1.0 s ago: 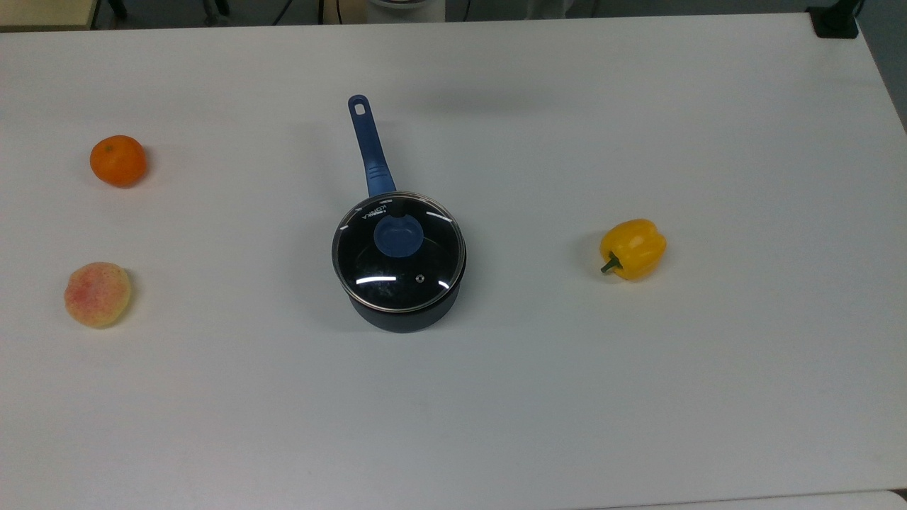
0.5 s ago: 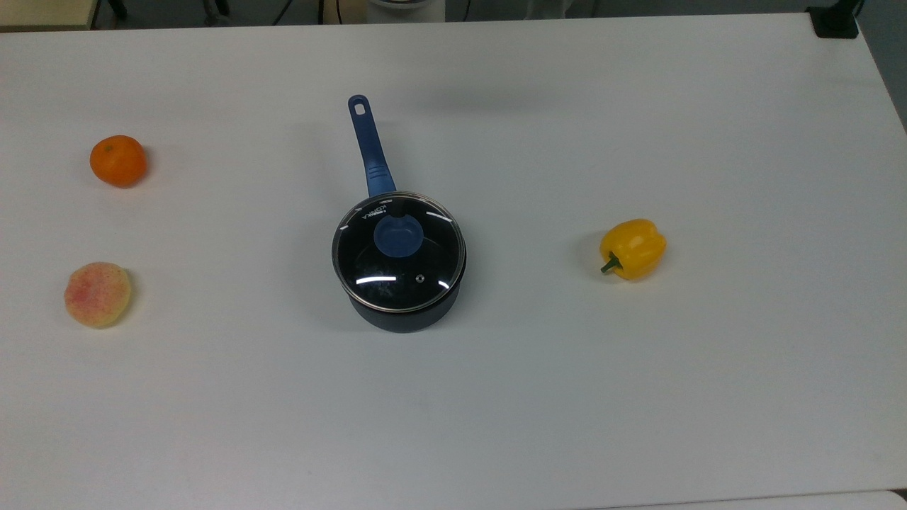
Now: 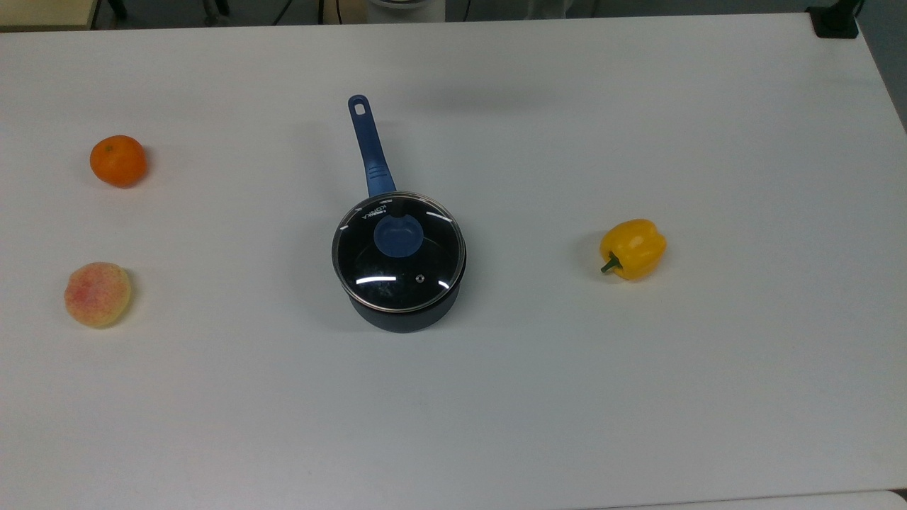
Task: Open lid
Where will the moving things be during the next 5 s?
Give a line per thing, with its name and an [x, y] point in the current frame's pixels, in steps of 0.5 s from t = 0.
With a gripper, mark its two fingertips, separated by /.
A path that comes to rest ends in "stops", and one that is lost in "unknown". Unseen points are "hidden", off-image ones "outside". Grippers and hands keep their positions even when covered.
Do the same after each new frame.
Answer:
glass lid with blue knob: [398, 252] [398, 252] [398, 252] [398, 252] [398, 252] [398, 252] [398, 252] [396, 248] [390, 234] [380, 163] [414, 78]
gripper: outside outside [327, 54]/[408, 51] [325, 140]/[402, 149] [350, 199]/[421, 213] [354, 220]/[423, 237] [365, 229]/[432, 244] [375, 237]/[421, 248] [366, 221]/[414, 232] [354, 141]/[403, 155] [394, 58]/[441, 65]

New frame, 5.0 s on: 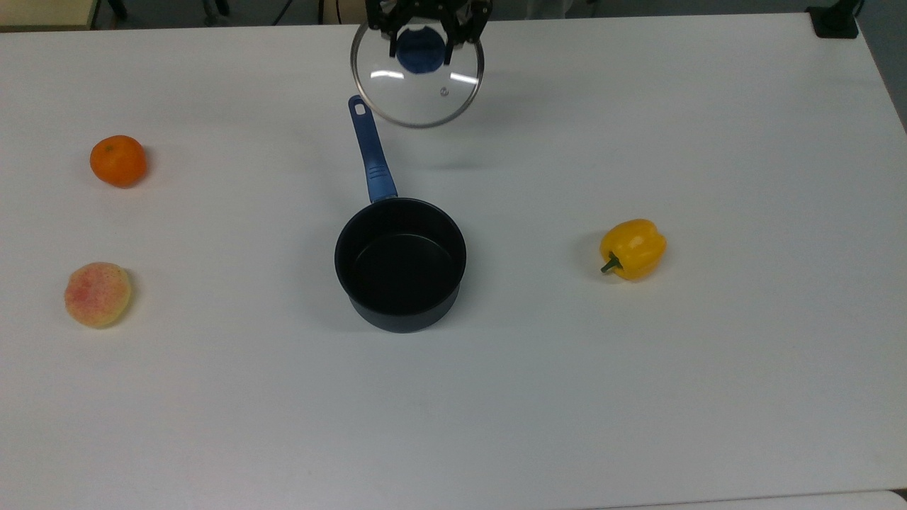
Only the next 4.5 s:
glass lid with blue knob: [417, 72] [430, 58] [443, 94] [455, 123] [453, 133] [453, 136] [451, 142] stops
gripper: [395, 53]/[443, 60] [412, 44]/[455, 43] [436, 87]/[477, 86] [437, 112]/[477, 113] [436, 119]/[475, 120] [435, 118]/[476, 120] [427, 109]/[482, 112] [421, 58]/[487, 65] [393, 4]/[468, 11] [325, 4]/[405, 3]

